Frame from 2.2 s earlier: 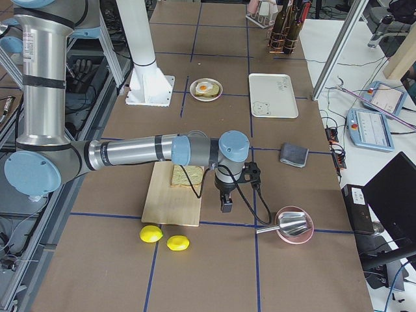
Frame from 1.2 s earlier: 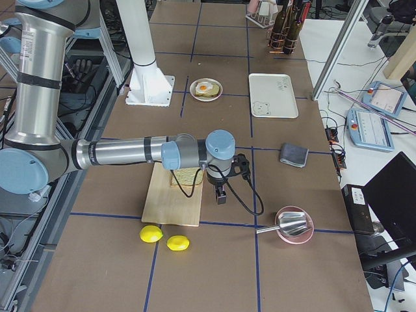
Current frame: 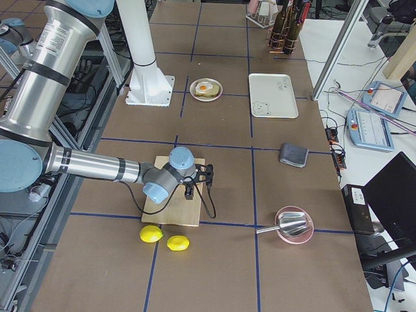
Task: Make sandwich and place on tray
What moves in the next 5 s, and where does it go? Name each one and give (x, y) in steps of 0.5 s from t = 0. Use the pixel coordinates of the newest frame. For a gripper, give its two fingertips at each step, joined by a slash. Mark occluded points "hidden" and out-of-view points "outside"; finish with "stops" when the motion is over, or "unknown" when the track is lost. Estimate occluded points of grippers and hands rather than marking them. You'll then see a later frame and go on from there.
plain bread slice: (187, 175) (187, 175) (187, 175) (187, 172) (189, 159) (198, 122) (203, 100) (204, 92) (205, 85) stops
robot's right gripper: (193, 178)/(192, 195) (191, 179)/(189, 192) (190, 180)/(189, 186) (189, 181)/(189, 182) (192, 165)/(192, 166) (205, 126)/(205, 127) (207, 95)/(207, 96) (209, 88)/(209, 89) (208, 88)/(208, 89) stops

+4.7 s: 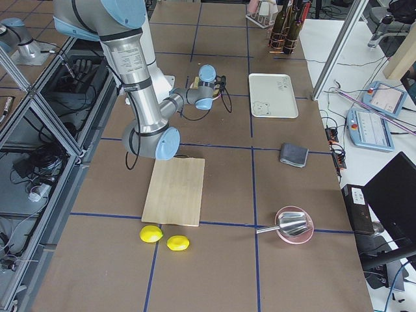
robot's left gripper: outside outside (233, 1)/(230, 2) (225, 29)/(225, 30) (214, 56)/(214, 57) (210, 71)/(210, 72) (206, 75)/(206, 76) (205, 78)/(205, 79) stops
robot's right gripper: (206, 89)/(206, 90) (208, 83)/(207, 94) (216, 89)/(213, 104) (223, 106)/(218, 122) (222, 112)/(218, 128) stops

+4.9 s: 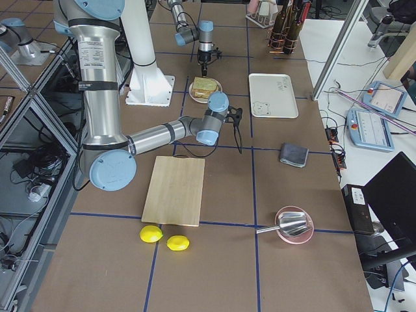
plain bread slice: (205, 84) (229, 85) (254, 86) (267, 86) (271, 87) stops
round white plate: (205, 90) (230, 91) (255, 92) (268, 92) (273, 92) stops
bread slice with fried egg: (205, 90) (230, 91) (255, 92) (268, 92) (272, 92) stops
robot's left gripper: (205, 79)/(205, 80) (218, 75)/(218, 75) (244, 82)/(245, 82) (258, 85)/(259, 85) (260, 86)/(261, 86) (259, 84)/(264, 84) (255, 66)/(259, 66) (240, 32)/(240, 33) (238, 0)/(236, 3) outside outside
robot's right gripper: (222, 113)/(217, 129) (222, 114)/(217, 130) (221, 116)/(216, 132) (220, 117)/(216, 133) (220, 117)/(216, 133) (220, 118)/(216, 134) (222, 119)/(218, 135) (230, 137)/(226, 155) (231, 170)/(231, 191) (218, 182)/(218, 205) (198, 191)/(198, 215)

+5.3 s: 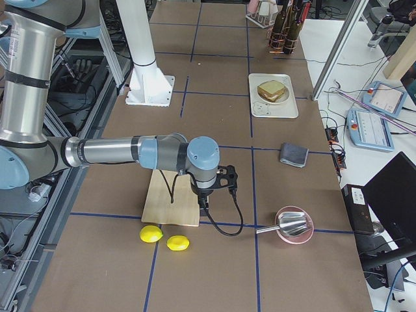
robot's right gripper: (202, 188)/(203, 211) (207, 184)/(209, 206) (214, 181)/(215, 203) (216, 179)/(217, 201) (215, 178)/(217, 200) (212, 182)/(215, 204) (207, 185)/(211, 206) stops

